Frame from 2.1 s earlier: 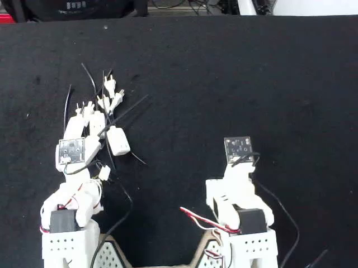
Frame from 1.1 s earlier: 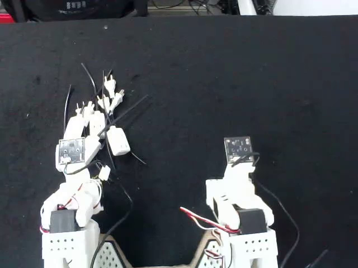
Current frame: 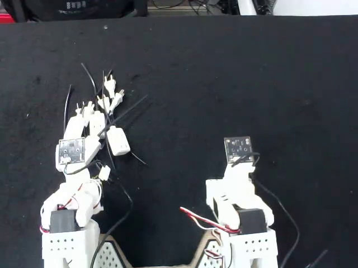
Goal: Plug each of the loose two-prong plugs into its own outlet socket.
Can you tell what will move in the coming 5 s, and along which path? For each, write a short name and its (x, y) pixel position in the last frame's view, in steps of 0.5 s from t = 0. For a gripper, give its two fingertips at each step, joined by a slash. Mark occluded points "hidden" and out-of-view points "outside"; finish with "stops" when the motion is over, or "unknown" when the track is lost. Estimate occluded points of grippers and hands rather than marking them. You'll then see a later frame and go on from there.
white outlet socket with black cord: (118, 140) (118, 140) (118, 140) (118, 140) (118, 140) (122, 139) (117, 138) (112, 147) (112, 149) (112, 153) (126, 159)
white two-prong plug with black cord: (116, 101) (116, 101) (116, 101) (116, 101) (116, 101) hidden hidden (117, 107) (120, 108) stops
left gripper: (74, 163)/(80, 163) (70, 150)/(85, 145) (65, 137)/(89, 126) (89, 144)/(119, 149) (102, 147)/(135, 137) (113, 146)/(136, 135) (108, 138)/(130, 132) (99, 146)/(126, 141) (99, 147)/(129, 143) (100, 150)/(127, 148) (118, 153)/(142, 154)
right gripper: (228, 169)/(235, 168) (223, 145)/(241, 138) (218, 121)/(247, 107) (200, 130)/(228, 118) (195, 146)/(219, 137) (195, 148)/(219, 140) (195, 146)/(219, 138) (195, 146)/(219, 138) (195, 146)/(219, 138) (196, 145)/(220, 138) (207, 142)/(232, 137)

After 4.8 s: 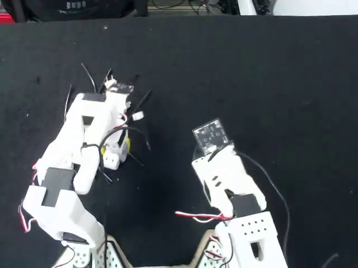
white outlet socket with black cord: (114, 155) (144, 165) (155, 168) (153, 166) (169, 171) (184, 176) (184, 176) (182, 175) (181, 174) stops
left gripper: (103, 152)/(128, 150) (140, 155)/(162, 160) (152, 152)/(171, 159) (147, 146)/(164, 152) (158, 152)/(173, 157) (169, 158)/(181, 162) (171, 140)/(186, 136) (158, 142)/(172, 138) (135, 145)/(154, 143) (112, 148)/(135, 147) (94, 149)/(119, 149)
right gripper: (197, 145)/(221, 138) (222, 137)/(249, 136) (232, 134)/(260, 136) (232, 134)/(260, 136) (232, 134)/(260, 136) (232, 134)/(260, 136) (232, 134)/(260, 136) (232, 134)/(260, 136) (211, 150)/(234, 145) (190, 167)/(209, 154) (178, 178)/(192, 159)

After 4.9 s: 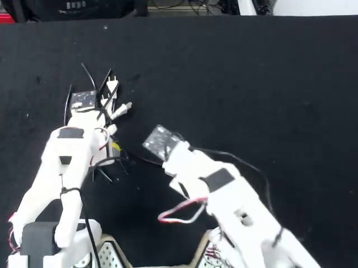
white outlet socket with black cord: (178, 173) (187, 168) (195, 164) (198, 163) hidden hidden hidden hidden hidden (199, 163) (199, 163)
white two-prong plug with black cord: (121, 111) (122, 111) (123, 112) (123, 112) (123, 112) (123, 112) (123, 111) (123, 111) (121, 111) (122, 108) (144, 113)
left gripper: (95, 150)/(120, 149) (92, 148)/(115, 148) (88, 144)/(111, 145) (82, 129)/(109, 129) (91, 119)/(115, 121) (103, 112)/(121, 116) (102, 112)/(120, 118) (104, 114)/(125, 122) (109, 112)/(122, 116) (118, 110)/(126, 114) (138, 116)/(146, 120)
right gripper: (176, 179)/(191, 160) (187, 176)/(195, 155) (195, 172)/(200, 150) (194, 159)/(207, 140) (190, 163)/(205, 144) (184, 170)/(200, 152) (184, 170)/(200, 152) (184, 170)/(200, 152) (184, 170)/(200, 152) (193, 162)/(213, 148) (214, 149)/(240, 142)

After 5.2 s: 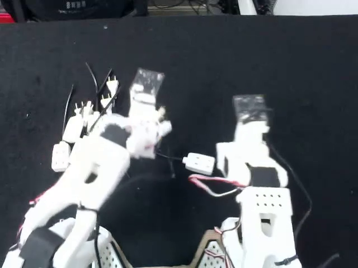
white outlet socket with black cord: (199, 163) hidden hidden hidden (199, 163) (199, 163) (199, 163) (199, 163) (199, 163) (205, 164) (206, 164)
white two-prong plug with black cord: (157, 117) (166, 124) (175, 130) hidden hidden (165, 98) (171, 116) hidden hidden hidden hidden
left gripper: (148, 120)/(157, 124) (133, 130)/(149, 131) (118, 140)/(140, 139) (112, 145)/(136, 143) stops
right gripper: (224, 143)/(252, 140) (201, 142)/(228, 136) (178, 141)/(204, 132) (168, 138)/(192, 131) (166, 135)/(189, 132) (164, 113)/(178, 108) (208, 126)/(223, 113) (167, 135)/(186, 123) (166, 124)/(181, 117) (180, 123)/(190, 118) (201, 133)/(210, 128)

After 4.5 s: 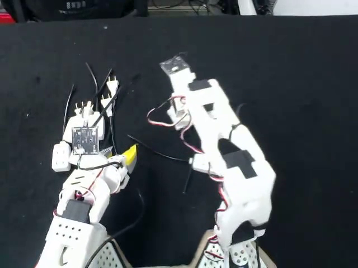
white two-prong plug with black cord: hidden hidden hidden hidden hidden (230, 145) hidden hidden hidden hidden (153, 166)
left gripper: (112, 147)/(136, 144) (112, 147)/(136, 144) (112, 147)/(136, 144) (112, 147)/(136, 144) (112, 147)/(136, 144) (112, 147)/(136, 144) (112, 147)/(136, 144) (115, 146)/(139, 145) (120, 146)/(144, 145) (125, 145)/(149, 146) (123, 143)/(147, 144)
right gripper: (180, 123)/(190, 118) (201, 133)/(210, 128) (222, 144)/(230, 138) (242, 155)/(249, 147) (242, 154)/(249, 147) (235, 152)/(242, 145) (203, 166)/(210, 159) (180, 176)/(187, 169) (172, 178)/(179, 171) (165, 179)/(172, 172) (154, 173)/(161, 166)

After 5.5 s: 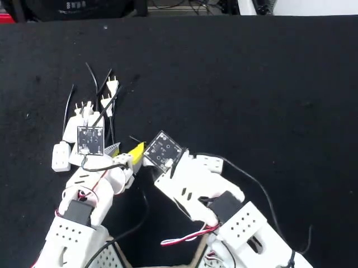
white two-prong plug with black cord: (150, 163) hidden hidden hidden hidden (162, 169) hidden hidden hidden hidden hidden
right gripper: (150, 170)/(158, 162) (167, 182)/(174, 174) (172, 186)/(179, 178) (168, 181)/(175, 173) (171, 175)/(177, 167) (164, 177)/(171, 169) (158, 175)/(164, 167) (154, 173)/(161, 165) (148, 167)/(156, 159) (150, 165)/(157, 157) (161, 174)/(168, 166)

